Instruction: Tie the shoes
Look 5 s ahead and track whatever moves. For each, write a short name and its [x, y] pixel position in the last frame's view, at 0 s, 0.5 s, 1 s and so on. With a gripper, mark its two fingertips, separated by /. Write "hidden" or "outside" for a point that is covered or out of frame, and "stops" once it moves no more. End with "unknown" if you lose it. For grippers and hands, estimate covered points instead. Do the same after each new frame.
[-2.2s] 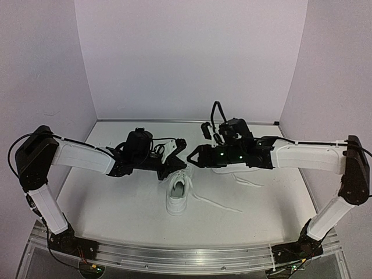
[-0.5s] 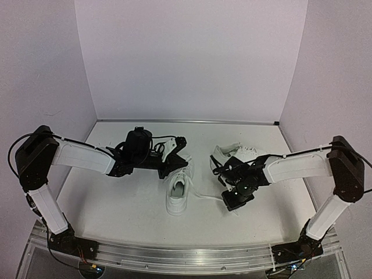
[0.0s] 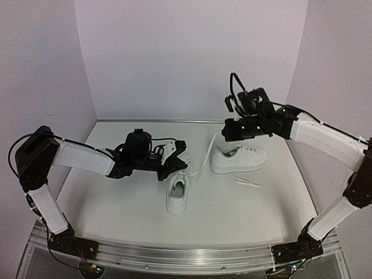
white shoelace: [195, 169] [184, 169] [177, 173] [174, 176] [174, 176] [174, 176] [174, 175] [173, 175] [175, 174] [174, 173] [173, 168]
left gripper: [188, 166]/[187, 165] [187, 169]/[187, 168] [188, 169]/[187, 168] [188, 168]/[187, 167] [188, 168]/[187, 167] [179, 172]/[179, 170] [165, 179]/[164, 177] [152, 186]/[151, 184] [155, 193]/[156, 190] [155, 187]/[157, 184] [144, 159]/[145, 157]
right gripper: [223, 134]/[222, 132] [177, 140]/[177, 137] [177, 145]/[177, 143] [185, 155]/[186, 154] [183, 164]/[182, 162] stops

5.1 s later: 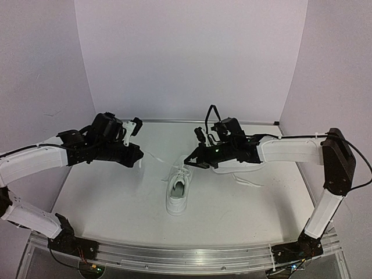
white shoelace: [173, 167] [170, 168] [171, 176] [180, 181] [184, 182] stops
left gripper: [143, 155]/[143, 153] [130, 167]/[130, 165] [150, 198]/[151, 196] [179, 214]/[180, 212] [198, 215]/[198, 213] [214, 214]/[212, 211] [182, 180]/[176, 167] [161, 160]/[161, 158] [165, 170]/[165, 167] [170, 170]/[170, 168] [171, 170]/[171, 168]
right gripper: [184, 163]/[184, 162] [184, 163]/[184, 161] [184, 163]/[184, 160] [183, 162]/[183, 161] [181, 163]/[181, 161] [179, 163]/[179, 161] [177, 162]/[177, 160] [163, 169]/[162, 166] [176, 152]/[176, 149] [180, 164]/[179, 162] [180, 167]/[179, 165]

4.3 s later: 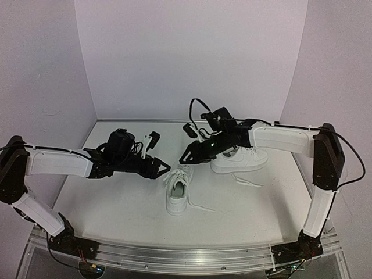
left gripper: [170, 170]/[170, 167] [171, 170]/[171, 168] [171, 171]/[171, 169] [171, 171]/[171, 169] [174, 171]/[174, 169] [176, 171]/[176, 169] [175, 171]/[175, 169] [174, 175]/[173, 169] [175, 180]/[173, 170] [178, 177]/[177, 168] [180, 177]/[180, 169]
right gripper: [180, 163]/[179, 161] [180, 166]/[179, 164] [181, 169]/[179, 166] [182, 170]/[180, 167] [183, 169]/[182, 167] stops

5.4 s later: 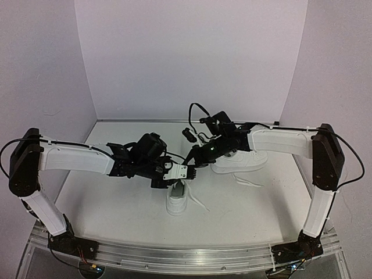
left gripper: [180, 180]/[181, 171] [181, 178]/[182, 171] [182, 176]/[182, 171] [183, 175]/[183, 171] [180, 176]/[180, 171] [178, 177]/[179, 171] [180, 176]/[181, 171] [182, 174]/[182, 171] [181, 169]/[181, 167] [181, 169]/[181, 167] [179, 173]/[179, 170]

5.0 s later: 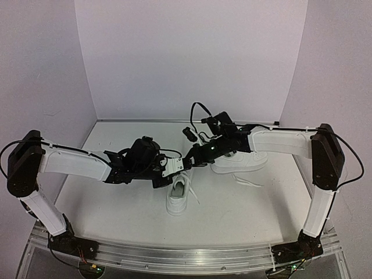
right gripper: [182, 166]/[181, 164] [181, 166]/[180, 164] [181, 167]/[180, 166] [180, 169]/[180, 167] [185, 170]/[185, 167] [188, 170]/[188, 167] [184, 170]/[183, 168] [183, 172]/[181, 169] [182, 172]/[180, 170] [186, 170]/[184, 167] [188, 169]/[186, 165]

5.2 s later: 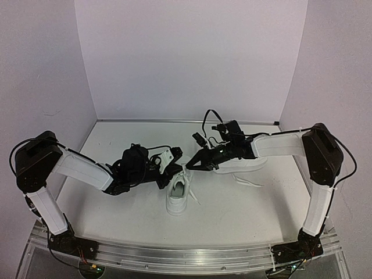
left gripper: [183, 169]/[182, 166] [182, 170]/[181, 167] [181, 171]/[180, 167] [182, 170]/[181, 167] [180, 169]/[178, 165] [166, 167]/[160, 159] [173, 170]/[167, 158] [175, 170]/[171, 157] [174, 169]/[171, 159] [173, 167]/[171, 162] [171, 166]/[170, 164]
right gripper: [187, 169]/[185, 166] [185, 172]/[183, 169] [184, 172]/[183, 170] [184, 171]/[183, 169] [184, 171]/[183, 169] [185, 170]/[184, 168] [185, 169]/[184, 167] [185, 170]/[184, 167] [188, 171]/[187, 168] [191, 172]/[190, 169] [194, 173]/[193, 170]

